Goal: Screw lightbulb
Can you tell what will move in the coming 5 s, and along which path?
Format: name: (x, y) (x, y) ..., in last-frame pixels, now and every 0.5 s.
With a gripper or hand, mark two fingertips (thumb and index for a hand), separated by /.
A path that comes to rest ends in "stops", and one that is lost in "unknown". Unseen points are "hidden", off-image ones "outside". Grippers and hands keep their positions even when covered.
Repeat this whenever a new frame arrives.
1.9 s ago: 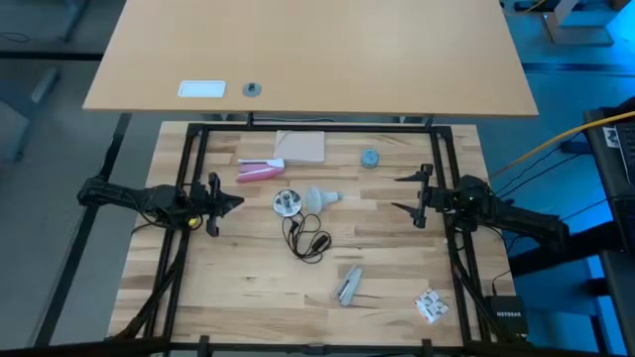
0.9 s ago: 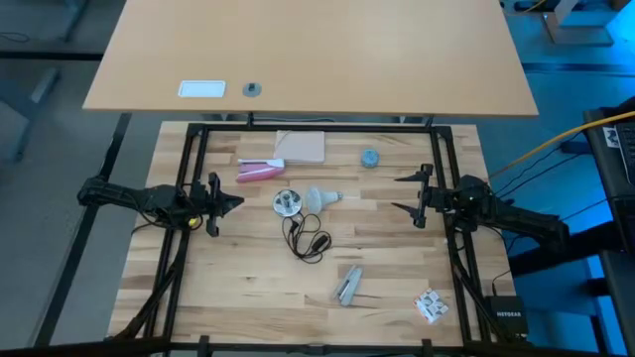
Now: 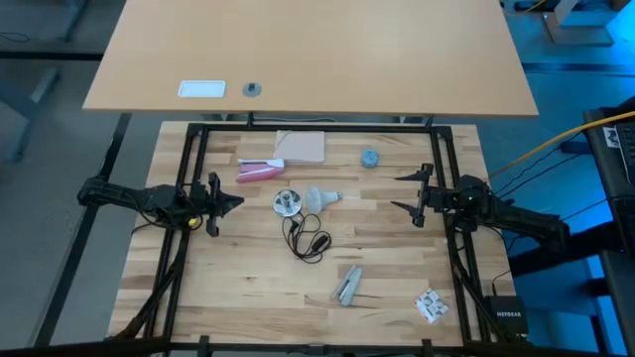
robot's left gripper: (244, 200)/(244, 200) (244, 200)/(244, 200) (240, 195)/(240, 195) (231, 187)/(231, 187) (224, 179)/(224, 179) (216, 164)/(216, 164) (240, 179)/(240, 179) (251, 185)/(251, 185) stops
robot's right gripper: (391, 202)/(394, 180) (391, 202)/(394, 180) (394, 197)/(399, 174) (402, 191)/(410, 168) (413, 181)/(423, 157) (388, 185)/(393, 162) (348, 197)/(346, 175) (334, 206)/(329, 186) (322, 206)/(316, 188) (325, 211)/(319, 194) (320, 205)/(316, 196)

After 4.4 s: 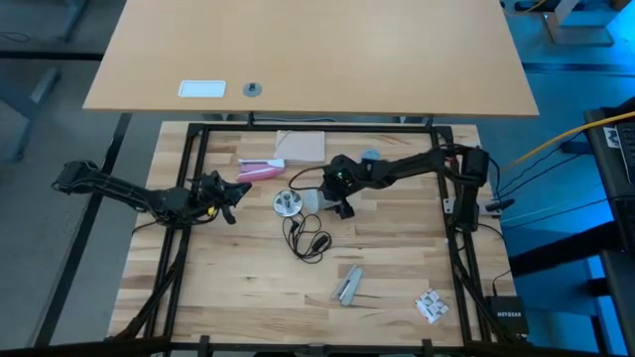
white light bulb: (317, 200) (314, 200) (314, 200) (309, 198) (301, 192) (293, 186) (284, 183) (280, 189) stops
robot's left gripper: (251, 185)/(251, 185) (251, 185)/(251, 185) (251, 185)/(251, 185) (251, 185)/(251, 185) (251, 185)/(251, 185) (254, 188)/(254, 189) (266, 194)/(266, 194) (278, 191)/(279, 191) stops
robot's right gripper: (324, 210)/(318, 193) (320, 206)/(317, 196) (320, 205)/(316, 196) (316, 204)/(312, 195) (309, 196)/(304, 186) (300, 190)/(296, 179) (287, 189)/(284, 178) (286, 193)/(283, 181) (286, 199)/(282, 188) (282, 199)/(278, 188) (281, 202)/(278, 191)

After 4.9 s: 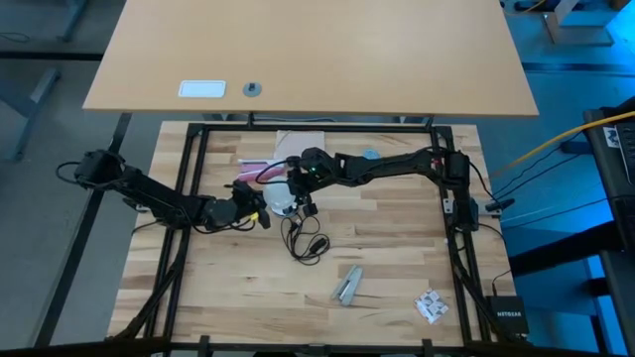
white light bulb: (280, 194) (278, 193) (282, 188) (289, 180) (336, 161) (364, 156) (347, 171) (318, 179) (303, 184) (291, 188) (291, 190)
robot's right gripper: (281, 202)/(278, 191) (279, 201)/(276, 190) (279, 202)/(276, 191) (293, 186)/(290, 174) (324, 164)/(322, 150) (370, 163)/(369, 149) (338, 176)/(342, 164) (295, 187)/(295, 176) (288, 193)/(288, 181) (283, 198)/(283, 186) (285, 201)/(285, 190)

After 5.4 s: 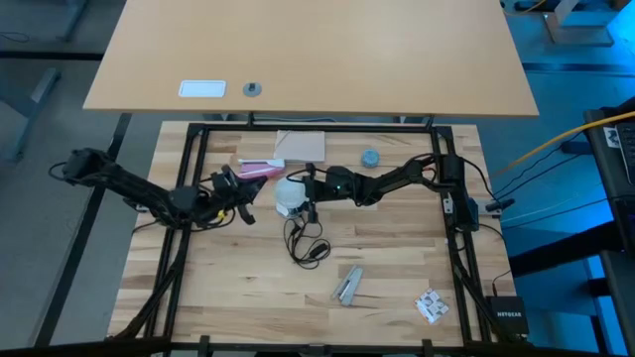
robot's left gripper: (267, 178)/(267, 178) (287, 181)/(287, 181) (294, 181)/(294, 181) (294, 182)/(294, 182) (293, 186)/(294, 186) (292, 181)/(292, 181) stops

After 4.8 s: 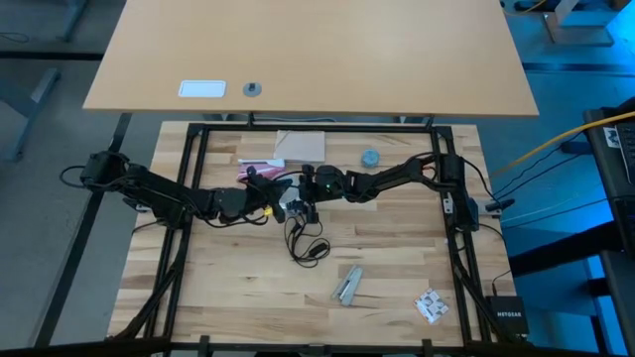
white light bulb: (287, 190) (286, 191) (286, 191) (286, 191) (286, 191) (286, 191) (286, 191) (284, 192) (275, 195) (241, 201) (213, 208)

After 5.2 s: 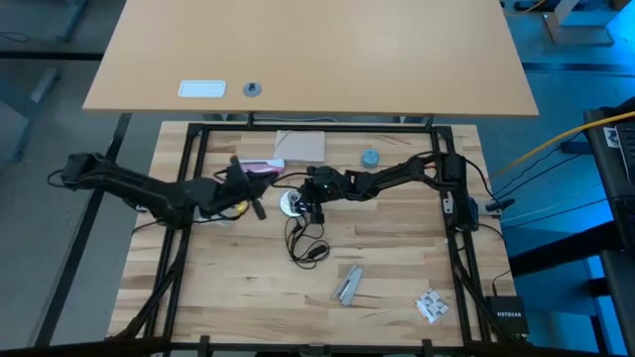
white light bulb: (211, 210) (213, 224) (207, 241) (195, 254) (197, 253) (200, 252) stops
human hand: outside outside outside outside outside outside outside outside (374, 355)/(379, 343) (362, 354)/(369, 330) (361, 354)/(369, 329)
robot's left gripper: (276, 173)/(276, 173) (264, 189)/(264, 189) (264, 187)/(264, 187) (264, 187)/(264, 187) (255, 170)/(261, 181) (257, 161)/(265, 173) (250, 150)/(260, 158) (259, 165)/(266, 177) (258, 174)/(263, 185) (256, 170)/(262, 181) (258, 179)/(262, 190)
robot's right gripper: (296, 205)/(295, 193) (295, 205)/(295, 193) (296, 207)/(295, 190) (296, 207)/(295, 188) (296, 209)/(294, 190) (307, 184)/(305, 164) (309, 177)/(307, 158) (305, 174)/(303, 154) stops

